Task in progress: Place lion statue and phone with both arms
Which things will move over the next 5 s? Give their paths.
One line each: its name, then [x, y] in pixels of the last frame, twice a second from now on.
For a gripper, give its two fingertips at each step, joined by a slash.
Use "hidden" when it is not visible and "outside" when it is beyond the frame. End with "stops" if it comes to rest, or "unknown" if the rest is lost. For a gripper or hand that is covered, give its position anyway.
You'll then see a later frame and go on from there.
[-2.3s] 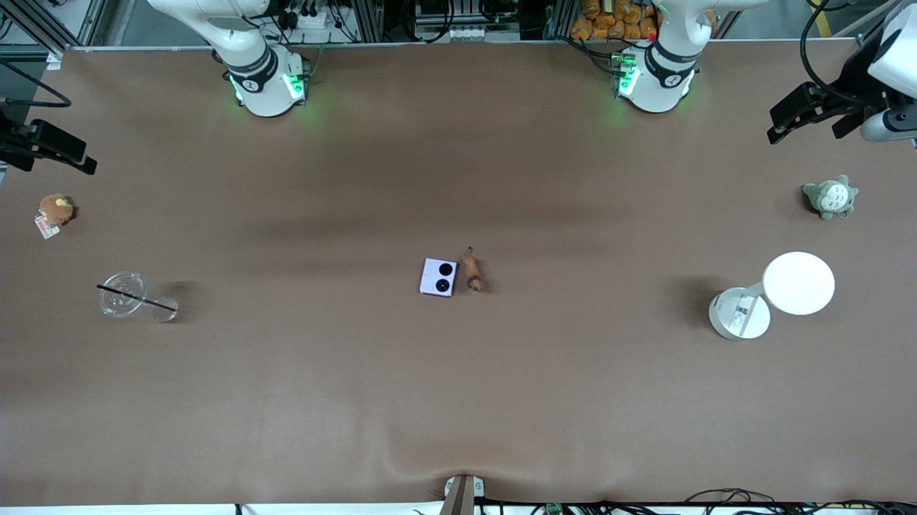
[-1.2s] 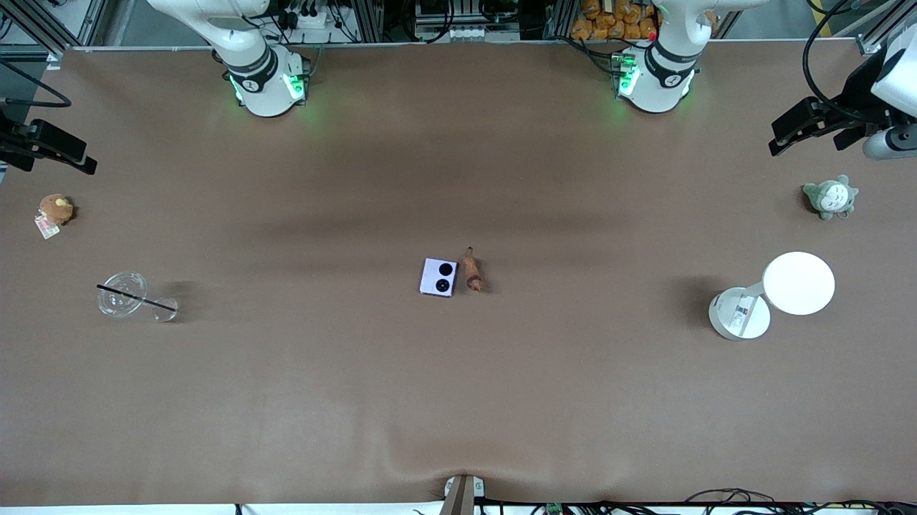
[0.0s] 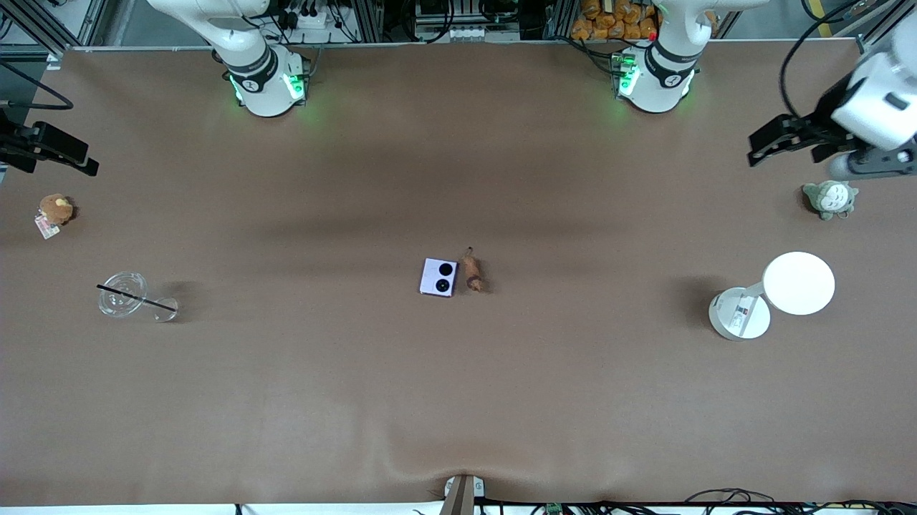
robot's left gripper: [750, 164]/[809, 159] [633, 201]/[687, 200] [530, 252]/[575, 245] [479, 279]/[517, 265] [460, 281]/[491, 269] [464, 283]/[489, 274] [468, 283]/[482, 279] [488, 303]/[504, 299] [524, 304]/[541, 301] [566, 302]/[583, 297] [615, 311]/[631, 306]
robot's right gripper: [37, 167]/[95, 170] [38, 168]/[96, 170] [48, 172]/[105, 174] [49, 173]/[107, 175] [79, 191]/[132, 197] [202, 218]/[250, 230] [279, 234]/[325, 245] [336, 271]/[379, 272] [389, 272]/[429, 272] [410, 275]/[447, 280] [415, 275]/[451, 280]

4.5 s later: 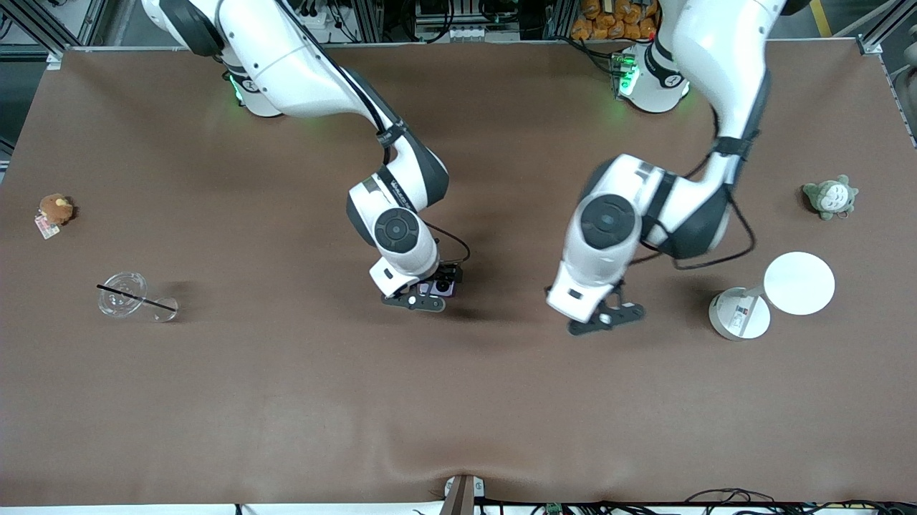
brown lion statue: hidden hidden hidden [652, 298] [658, 298] [676, 302] [679, 303] stops
lavender folded phone: [438, 278] [438, 278] [438, 278] [438, 278] [436, 280] [385, 312] [324, 316] [263, 320] [208, 323] stops
robot's left gripper: [569, 303]/[586, 298] [616, 310]/[633, 305] [635, 314]/[651, 309] [652, 313]/[668, 310] [658, 311]/[673, 309] [675, 314]/[691, 313] [681, 315]/[696, 314] [676, 316]/[701, 315] [671, 312]/[713, 309] [681, 283]/[730, 280] [674, 261]/[722, 256]
robot's right gripper: [411, 276]/[448, 280] [415, 275]/[451, 280] [419, 276]/[455, 281] [422, 281]/[457, 286] [420, 287]/[451, 291] [359, 324]/[392, 327] [259, 329]/[296, 328] [192, 326]/[227, 326] [187, 333]/[220, 335] [187, 327]/[219, 330] [188, 325]/[222, 328]

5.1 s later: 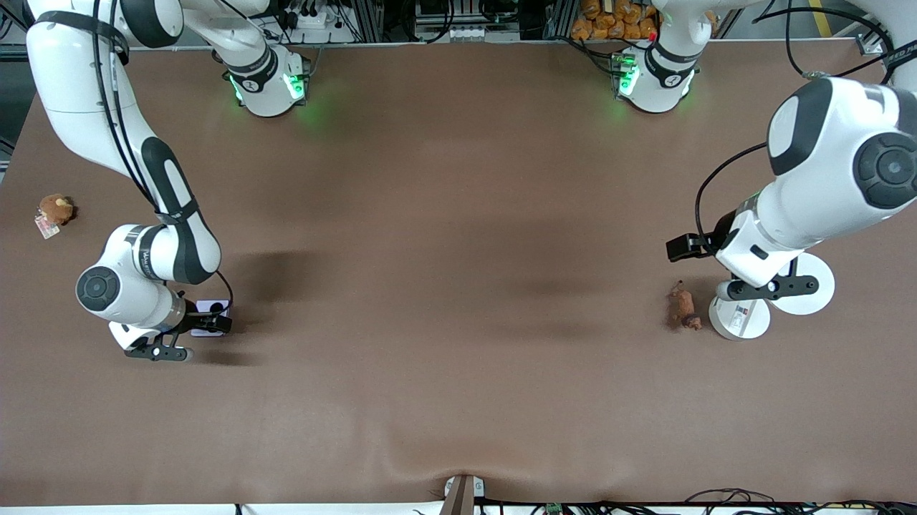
robot's left gripper: [674, 259]/[723, 254] [693, 252]/[745, 247] [697, 245]/[750, 240] [702, 240]/[756, 234] [706, 231]/[761, 225] [708, 221]/[764, 216] [709, 217]/[765, 211] [742, 191]/[800, 183] [766, 161]/[824, 150] [771, 152]/[828, 140] [778, 153]/[834, 141]
robot's right gripper: [186, 325]/[223, 328] [180, 333]/[218, 336] [127, 324]/[173, 325] [69, 236]/[123, 235] [38, 177]/[95, 181] stops

